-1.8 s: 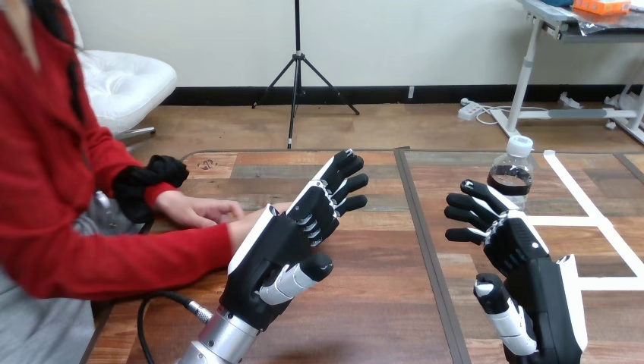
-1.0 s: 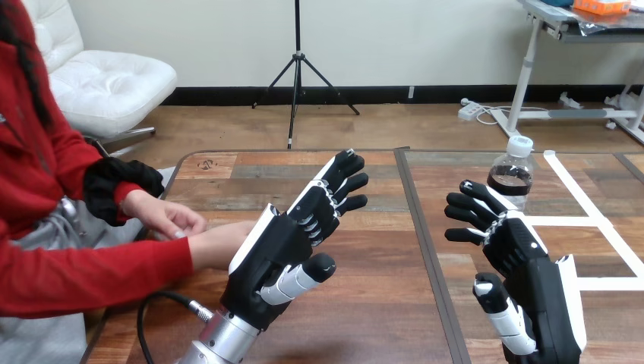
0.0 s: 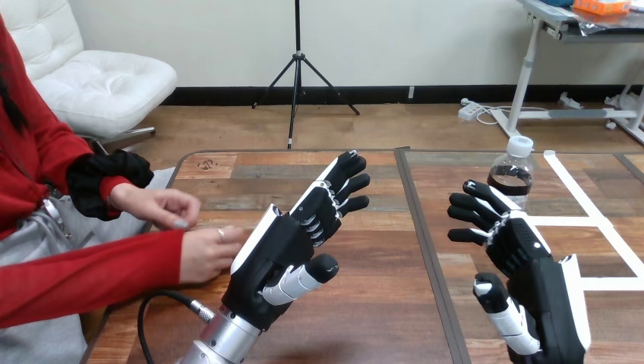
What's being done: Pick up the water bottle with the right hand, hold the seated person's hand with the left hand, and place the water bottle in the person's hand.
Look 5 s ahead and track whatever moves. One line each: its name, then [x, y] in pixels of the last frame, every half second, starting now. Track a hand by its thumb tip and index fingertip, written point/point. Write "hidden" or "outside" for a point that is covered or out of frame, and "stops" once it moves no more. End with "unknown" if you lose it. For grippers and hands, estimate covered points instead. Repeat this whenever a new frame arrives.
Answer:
right robot hand: [482, 281]/[467, 185] [500, 274]/[492, 186] [532, 255]/[544, 173] [551, 238]/[574, 165] [554, 231]/[577, 165] [552, 230]/[574, 167] [548, 231]/[571, 166] [546, 231]/[567, 167] [543, 231]/[562, 173] [527, 234]/[551, 196] [509, 229]/[541, 235]
human hand (person's left, black scrunchie on wrist) on the right: [187, 224]/[194, 218] [189, 216]/[202, 214] [227, 195]/[230, 205] [240, 189]/[238, 204] stops
human hand (person's right, with ring) on the left: [241, 228]/[255, 236] [230, 236]/[240, 248] [230, 246]/[235, 259] [228, 249]/[231, 263] stops

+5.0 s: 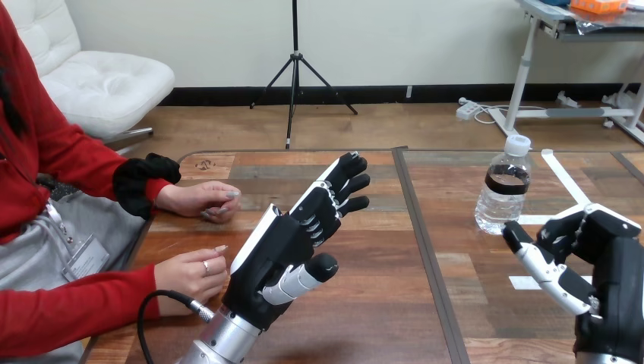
right robot hand: [509, 229]/[541, 235] [492, 233]/[527, 229] [487, 242]/[517, 210] [487, 246]/[517, 195] stops

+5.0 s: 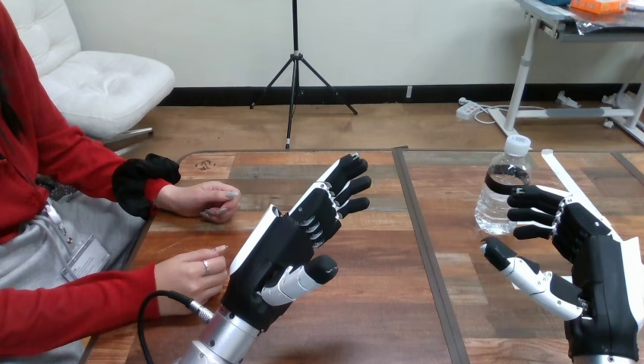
right robot hand: [487, 245]/[516, 190] [487, 245]/[517, 190] [486, 245]/[517, 190] [486, 245]/[516, 190] [487, 243]/[517, 188] [492, 233]/[522, 177] [511, 210]/[544, 160] [516, 185]/[554, 132] [520, 159]/[564, 103] [519, 146]/[565, 94] [516, 148]/[561, 102]

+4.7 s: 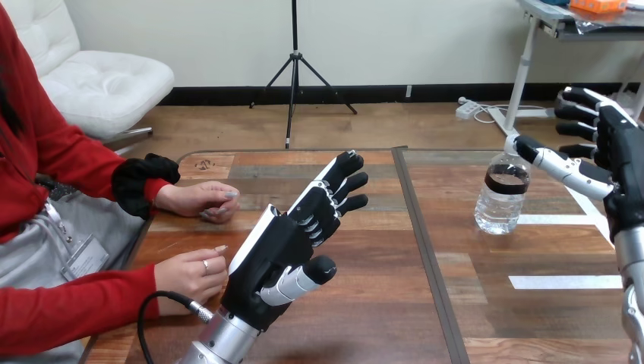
left robot hand: [329, 266]/[353, 153] [330, 267]/[354, 153] [331, 268]/[354, 154] [332, 274]/[355, 156] [333, 282]/[355, 161] [331, 286]/[354, 165] [328, 289]/[353, 167] [321, 293]/[347, 170] [316, 296]/[343, 172] [314, 300]/[341, 176] [312, 303]/[339, 179]
right robot hand: [518, 143]/[565, 92] [515, 152]/[558, 108] [512, 161]/[552, 124] [511, 167]/[549, 131] [509, 173]/[547, 136] [506, 183]/[543, 142] [502, 186]/[539, 145] [502, 178]/[541, 139] [503, 173]/[542, 135] [498, 166]/[539, 129] [486, 156]/[527, 120]

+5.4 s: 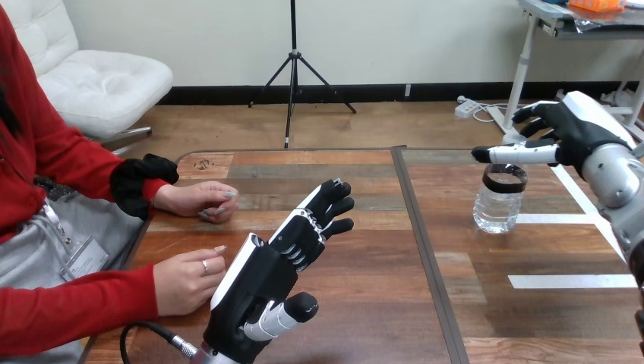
clear water bottle with black band: [501, 186] [496, 186] [488, 186] [481, 187] [480, 187] [475, 188] [470, 193] [471, 197] [471, 202] [470, 208] [469, 213]
left robot hand: [310, 305]/[338, 181] [311, 305]/[338, 182] [310, 307]/[337, 184] [305, 307]/[335, 185] [294, 305]/[328, 183] [291, 308]/[331, 185] [281, 308]/[324, 183] [278, 312]/[323, 185] [275, 315]/[323, 187] stops
right robot hand: [474, 154]/[514, 118] [465, 151]/[505, 112] [456, 155]/[494, 113] [451, 158]/[487, 116] [453, 165]/[486, 122] [451, 174]/[476, 127] [453, 179]/[471, 132] [453, 172]/[472, 134] [452, 170]/[471, 138] [450, 174]/[469, 144] [448, 177]/[467, 148]

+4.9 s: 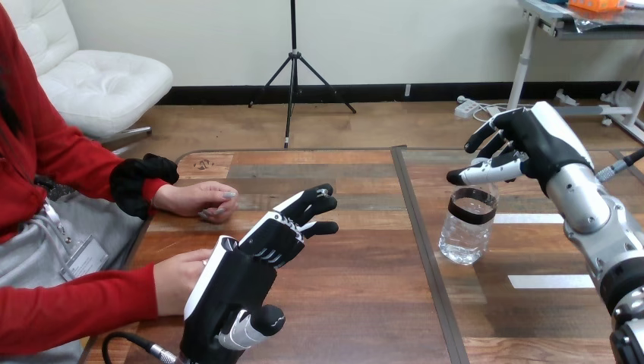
right robot hand: [449, 177]/[468, 149] [444, 175]/[463, 146] [436, 165]/[455, 134] [427, 158]/[446, 125] [423, 157]/[441, 123] [422, 162]/[439, 123] [423, 177]/[439, 129] [419, 183]/[443, 127] [420, 176]/[453, 116] [422, 175]/[456, 112] [426, 176]/[461, 115]

